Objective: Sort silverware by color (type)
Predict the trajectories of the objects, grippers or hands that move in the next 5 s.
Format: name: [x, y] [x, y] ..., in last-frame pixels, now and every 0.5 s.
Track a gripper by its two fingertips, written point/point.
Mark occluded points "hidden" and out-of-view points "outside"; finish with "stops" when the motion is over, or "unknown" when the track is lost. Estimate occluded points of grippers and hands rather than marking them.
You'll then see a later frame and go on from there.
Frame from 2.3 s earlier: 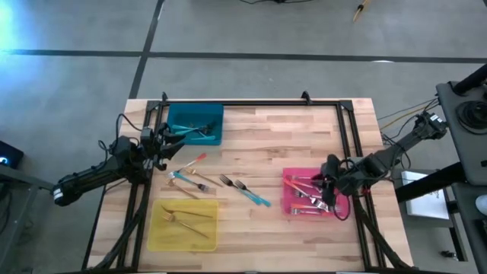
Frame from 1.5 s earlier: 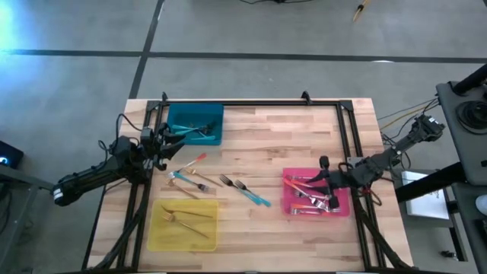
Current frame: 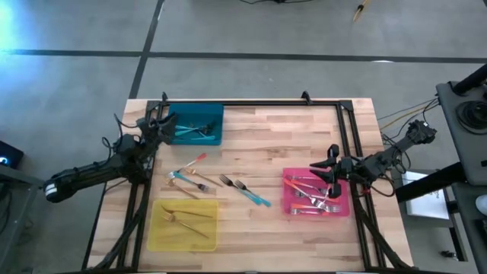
robot's left gripper: [177, 113]/[178, 115] [185, 120]/[186, 122] [180, 141]/[185, 143] [191, 162]/[194, 167] [203, 173]/[204, 179] [204, 173]/[204, 179] [205, 176]/[205, 176] [200, 167]/[200, 167] [183, 212]/[183, 212] [179, 214]/[180, 216] [188, 203]/[190, 208]

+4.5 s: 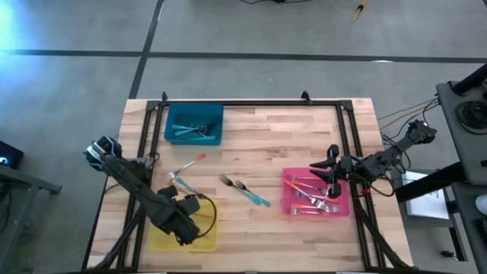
orange-handled fork: [188, 165] [188, 165] [188, 165] [188, 165] [188, 165] [189, 164] [190, 164] [192, 163] [211, 157] [252, 152] [281, 162]
robot's left gripper: [179, 214]/[180, 216] [188, 203]/[190, 208] [200, 172]/[202, 177] [182, 169]/[184, 174] [183, 169]/[185, 173] [189, 165]/[191, 170] [188, 161]/[190, 166] [190, 166]/[190, 166] [207, 158]/[207, 158] [254, 154]/[254, 154] [282, 161]/[282, 161]

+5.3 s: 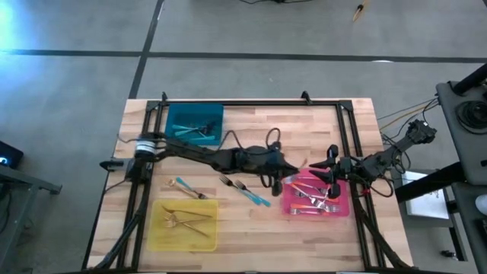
orange-handled fork: [296, 170] [298, 177] [300, 184] [302, 191] stops
blue-handled fork: [240, 190] [240, 190] [240, 190] [240, 190] [240, 190] [240, 190] [240, 190] [240, 190] [237, 194] [244, 179] [251, 164]
robot's left gripper: [300, 172]/[300, 172] [308, 185]/[308, 185] [301, 190]/[301, 190] [300, 192]/[300, 193] [287, 192]/[286, 197] [244, 192]/[243, 197] [246, 191]/[244, 196] [247, 194]/[245, 198] [244, 200]/[244, 201] [244, 186]/[244, 186] [245, 163]/[245, 163]

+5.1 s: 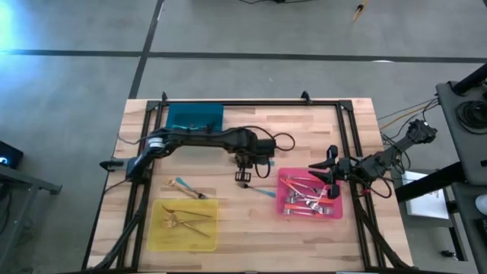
blue-handled fork: [252, 161] [252, 161] [252, 161] [252, 161] [234, 131] [217, 108] [206, 114] [198, 126] stops
robot's left gripper: [247, 163]/[247, 163] [247, 161]/[247, 165] [251, 158]/[250, 164] [248, 165]/[248, 165] [246, 136]/[246, 136] [212, 102]/[212, 102] [202, 116]/[202, 116] [195, 120]/[196, 122] [229, 147]/[230, 151] [250, 184]/[248, 189] [256, 188]/[255, 191]

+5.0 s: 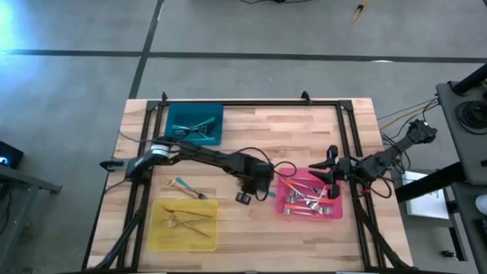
blue-handled fork: [256, 189] [250, 180] [244, 171] [217, 134] [203, 126] [195, 128] stops
robot's left gripper: [256, 188]/[255, 191] [253, 189]/[253, 189] [243, 177]/[243, 177] [228, 134]/[228, 134] [197, 122]/[197, 122] [194, 123]/[195, 124] [203, 139]/[204, 142] [202, 170]/[203, 173] [201, 179]/[202, 184] [191, 184]/[192, 190] [189, 182]/[190, 188]

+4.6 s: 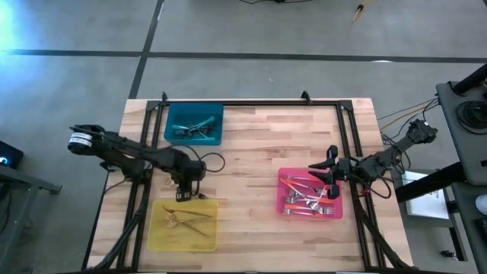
blue-handled fork: [192, 188] [191, 187] [196, 184] [211, 173] [218, 159] [207, 139] [193, 128] [193, 129] hidden hidden [193, 128]
robot's left gripper: [189, 185]/[190, 191] [189, 182]/[190, 189] [194, 179]/[195, 183] [209, 173]/[209, 173] [221, 164]/[221, 164] [205, 139]/[205, 139] [192, 125]/[192, 125] [193, 129]/[193, 129] [194, 127]/[196, 130] [199, 157]/[201, 161] [186, 184]/[187, 189]

